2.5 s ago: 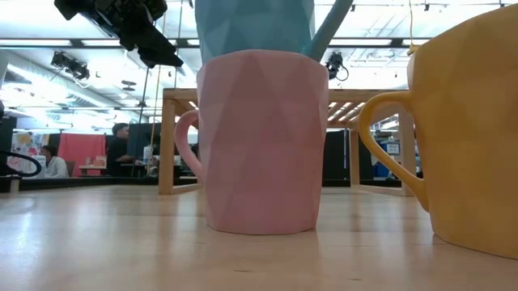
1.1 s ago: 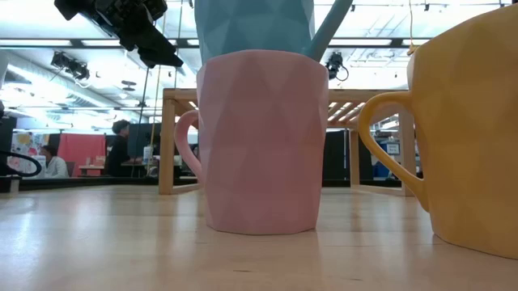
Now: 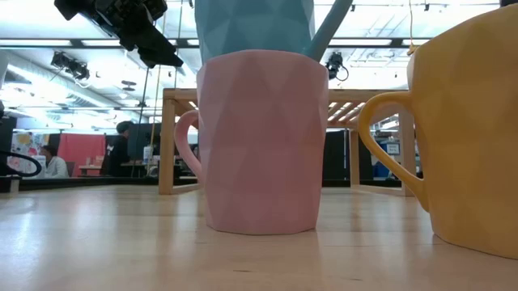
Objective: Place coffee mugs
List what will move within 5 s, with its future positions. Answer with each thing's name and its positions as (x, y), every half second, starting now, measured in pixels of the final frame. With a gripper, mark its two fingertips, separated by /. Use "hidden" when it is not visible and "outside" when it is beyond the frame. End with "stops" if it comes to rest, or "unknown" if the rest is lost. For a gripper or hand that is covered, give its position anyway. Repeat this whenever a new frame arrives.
pink and white patterned mug: hidden hidden (435, 19) (387, 29) (337, 59) (324, 69) (319, 73) (314, 76) stops
robot's right gripper: outside outside outside (396, 17)/(399, 18) (345, 53)/(347, 54) (328, 82)/(330, 83) (321, 70)/(322, 71) stops

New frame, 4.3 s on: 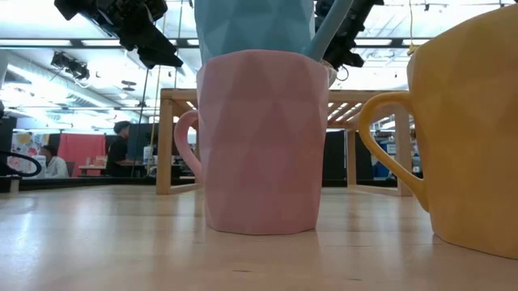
robot's right gripper: (319, 68)/(320, 70) (322, 70)/(323, 71) (320, 77)/(322, 78) (320, 77)/(321, 78) (319, 76)/(321, 78) (318, 76)/(320, 78) (312, 74)/(315, 76) stops

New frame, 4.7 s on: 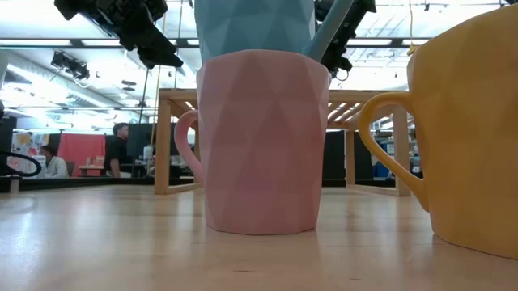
robot's left gripper: (182, 63)/(175, 51) (182, 63)/(175, 50) (182, 63)/(175, 50) (187, 35)/(180, 18) (101, 21)/outside outside outside outside outside outside outside
robot's right gripper: (309, 73)/(310, 74) (307, 71)/(311, 74) (302, 68)/(307, 72) (311, 47)/(315, 51) (310, 3)/(311, 11) outside outside outside stops

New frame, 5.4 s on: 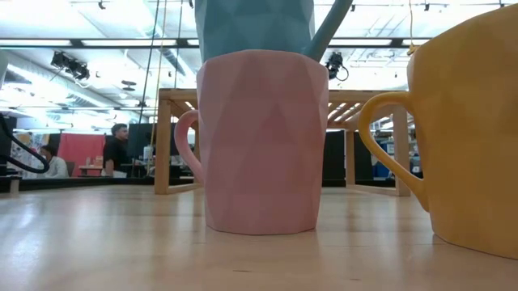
white mug with yellow spots: hidden hidden hidden hidden (70, 21) (152, 22) (174, 23) (176, 23) (177, 23) (178, 23) (181, 23)
robot's left gripper: outside outside outside outside (64, 16)/(62, 13) (152, 18)/(154, 16) (159, 24)/(161, 22) stops

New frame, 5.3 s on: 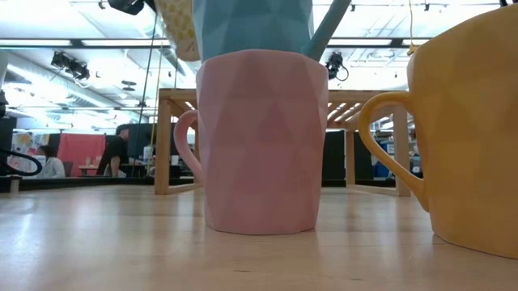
white mug with yellow spots: (185, 22) (187, 21) (188, 21) (189, 21) (193, 20) (200, 16) hidden hidden (348, 0) (355, 2) (350, 19)
robot's left gripper: (168, 21)/(170, 19) (169, 20)/(171, 17) (169, 19)/(173, 15) (169, 20)/(173, 15) (170, 18)/(173, 14) (169, 21)/(178, 9) outside outside outside outside outside

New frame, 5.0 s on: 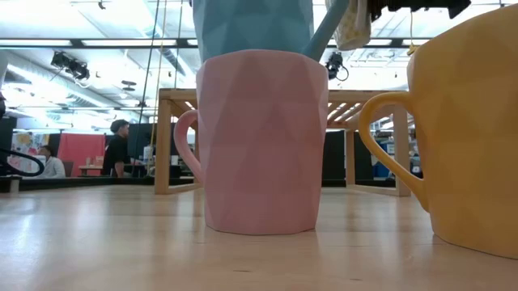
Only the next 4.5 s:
white mug with yellow spots: (350, 19) (344, 48) (340, 74) (336, 82) (334, 87) stops
robot's right gripper: outside (348, 17)/(346, 18) (349, 44)/(347, 45) (348, 55)/(346, 57) (345, 66)/(343, 67) (342, 71)/(339, 73) (343, 70)/(338, 75) (347, 67)/(341, 74) (348, 66)/(343, 74) (351, 65)/(346, 73)

